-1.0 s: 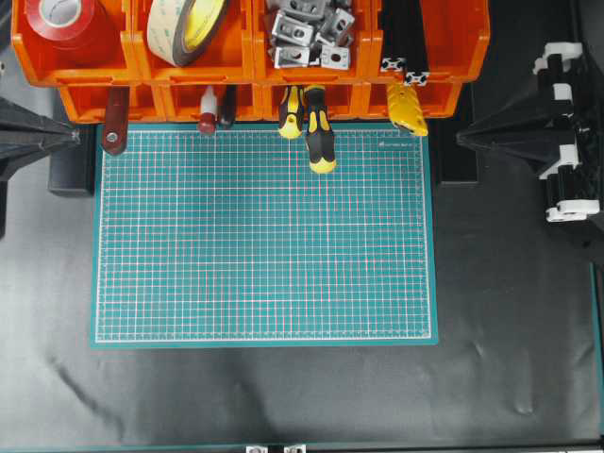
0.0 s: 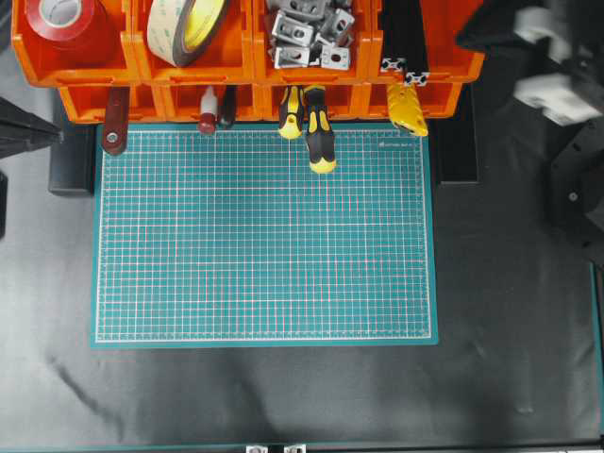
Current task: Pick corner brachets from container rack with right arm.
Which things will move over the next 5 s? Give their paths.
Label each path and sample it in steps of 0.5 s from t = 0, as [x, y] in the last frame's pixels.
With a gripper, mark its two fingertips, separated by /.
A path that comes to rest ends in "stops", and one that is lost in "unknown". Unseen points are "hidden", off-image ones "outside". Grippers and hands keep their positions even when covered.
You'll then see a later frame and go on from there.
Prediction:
silver corner bracket: [306, 8] [306, 8] hidden hidden hidden hidden hidden [318, 17] [320, 16] [335, 56] [326, 167]
robot's left gripper: [53, 119]/[53, 127] [50, 118]/[49, 126] [48, 120]/[48, 128] [46, 119]/[46, 127] [46, 119]/[46, 127] [45, 119]/[45, 127] [44, 118]/[44, 126] [42, 118]/[42, 125] [41, 117]/[40, 125] [38, 138]/[37, 146] [22, 131]/[21, 139]
robot's right gripper: [452, 35]/[454, 24] outside [297, 14]/outside [290, 6]/outside [303, 24]/outside [312, 7]/outside outside outside outside [336, 53]/[336, 9] [385, 265]/[373, 228]

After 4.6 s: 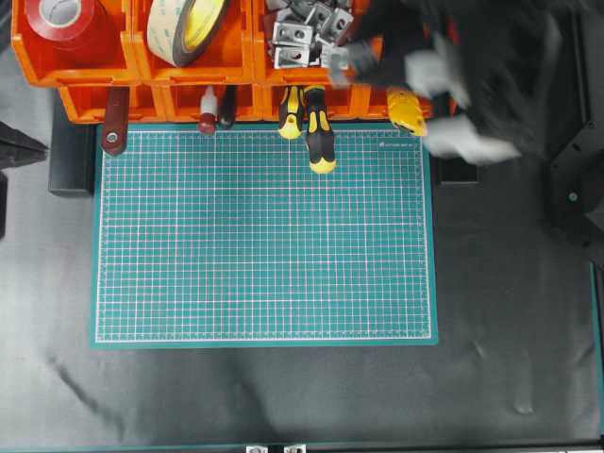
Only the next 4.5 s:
silver corner bracket: [338, 64] [323, 194] [311, 296] hidden hidden hidden [276, 263] stops
robot's left gripper: [36, 137]/[35, 145] [22, 128]/[21, 137] [13, 125]/[12, 134] [12, 125]/[10, 135] [11, 125]/[10, 135] [11, 125]/[10, 135] outside stops
robot's right gripper: [355, 93]/[353, 49] [374, 296]/[361, 262] [303, 301]/[292, 277] [277, 287]/[267, 265] [276, 297]/[254, 241] [273, 302]/[251, 242] [329, 305]/[309, 229] [429, 259]/[410, 174] [473, 231]/[457, 146] [472, 229]/[456, 145]

